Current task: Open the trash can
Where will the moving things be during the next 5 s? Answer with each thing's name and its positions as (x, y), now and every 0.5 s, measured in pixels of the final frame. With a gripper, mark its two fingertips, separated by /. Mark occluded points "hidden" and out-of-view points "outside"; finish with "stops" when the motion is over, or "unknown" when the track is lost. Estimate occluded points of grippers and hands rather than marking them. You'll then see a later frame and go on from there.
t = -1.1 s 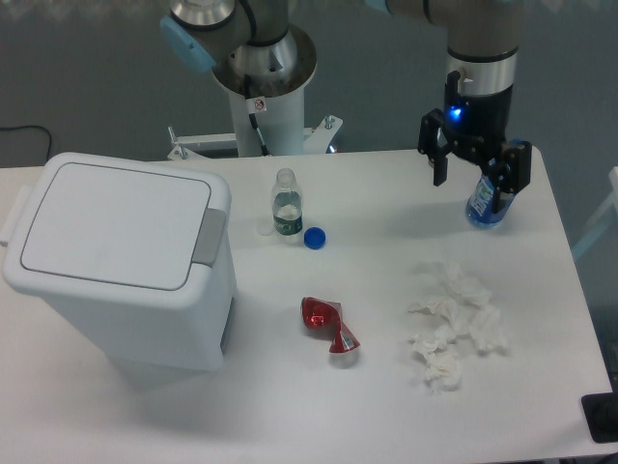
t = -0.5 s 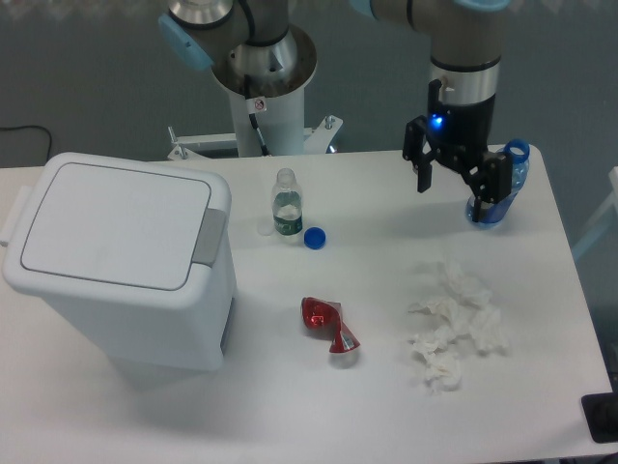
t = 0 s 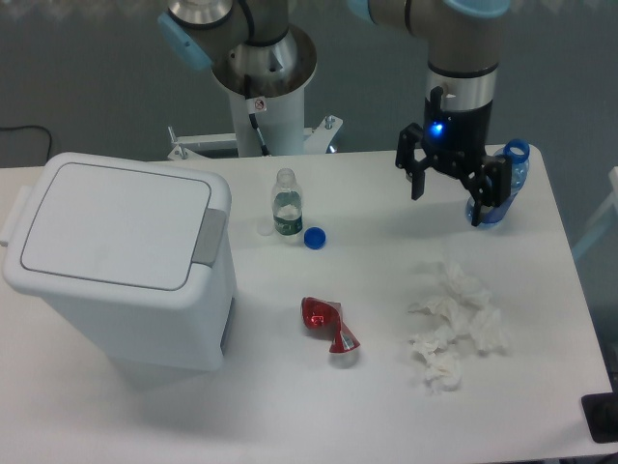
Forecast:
white trash can lid: (117, 225) (117, 225) (117, 225) (117, 225) (117, 225) (117, 225) (117, 225) (117, 225) (117, 225) (114, 221) (85, 202)
gripper: (477, 220)/(422, 195) (456, 243)/(391, 227) (416, 253)/(346, 242) (381, 253)/(307, 250) (348, 251)/(273, 247) (314, 247)/(240, 242) (303, 250)/(230, 243) (297, 251)/(226, 243) stops

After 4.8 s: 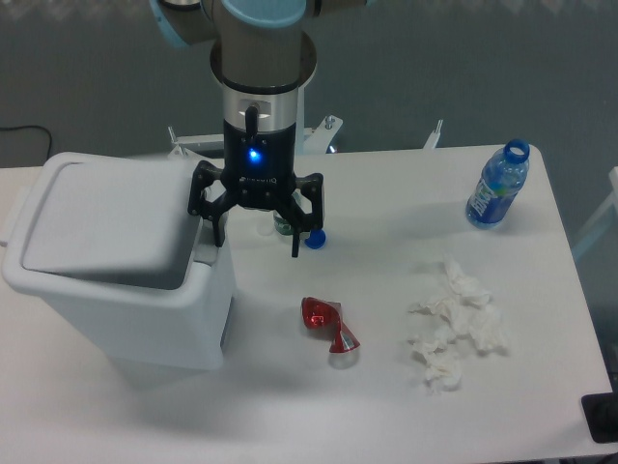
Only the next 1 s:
white trash can lid: (110, 216) (35, 175) (32, 174)
gripper: (294, 253)/(223, 245) (293, 253)/(222, 244) (324, 244)/(249, 237)

